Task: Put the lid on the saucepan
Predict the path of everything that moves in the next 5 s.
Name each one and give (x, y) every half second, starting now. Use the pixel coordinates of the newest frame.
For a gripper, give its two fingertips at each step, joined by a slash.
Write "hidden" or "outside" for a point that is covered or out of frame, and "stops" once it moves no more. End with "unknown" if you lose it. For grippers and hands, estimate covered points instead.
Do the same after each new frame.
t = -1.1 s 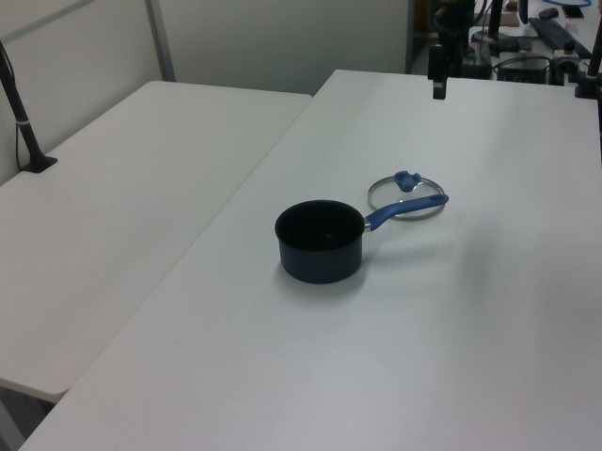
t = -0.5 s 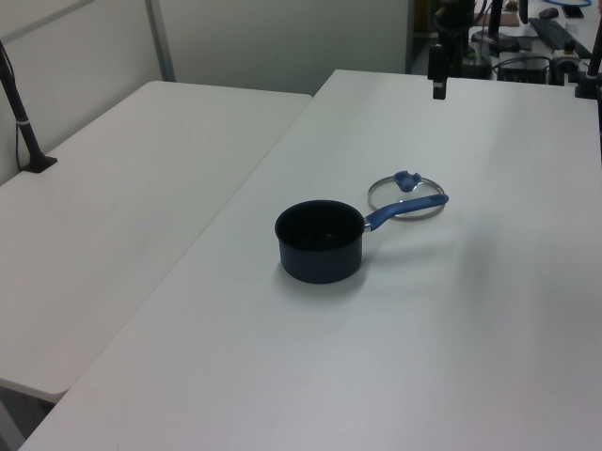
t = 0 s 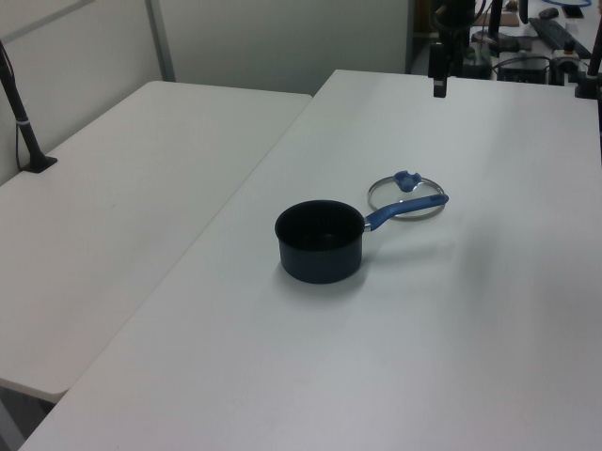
glass lid with blue knob: (406, 196) (406, 196) (406, 196) (406, 196) (406, 196) (403, 188) (398, 176) (363, 155) (331, 169) (321, 192) (318, 212)
gripper: (455, 77)/(440, 97) (458, 72)/(443, 91) (447, 79)/(436, 98) (420, 129)/(407, 149) (413, 169)/(400, 190) (411, 180)/(402, 194) (406, 164)/(396, 178) (375, 133)/(359, 143) (342, 152)/(324, 161) (335, 175)/(317, 186) (330, 195)/(313, 207)

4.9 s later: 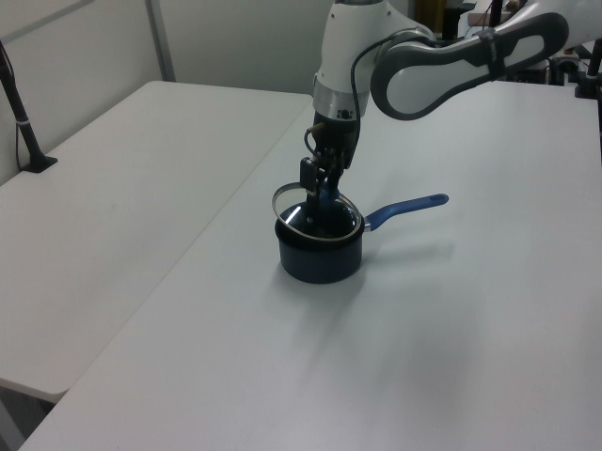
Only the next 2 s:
glass lid with blue knob: (318, 210) (318, 219) stops
gripper: (330, 193)/(313, 205) (331, 199)/(312, 212) (333, 184)/(305, 201) (375, 137)/(355, 158) (444, 82)/(427, 100)

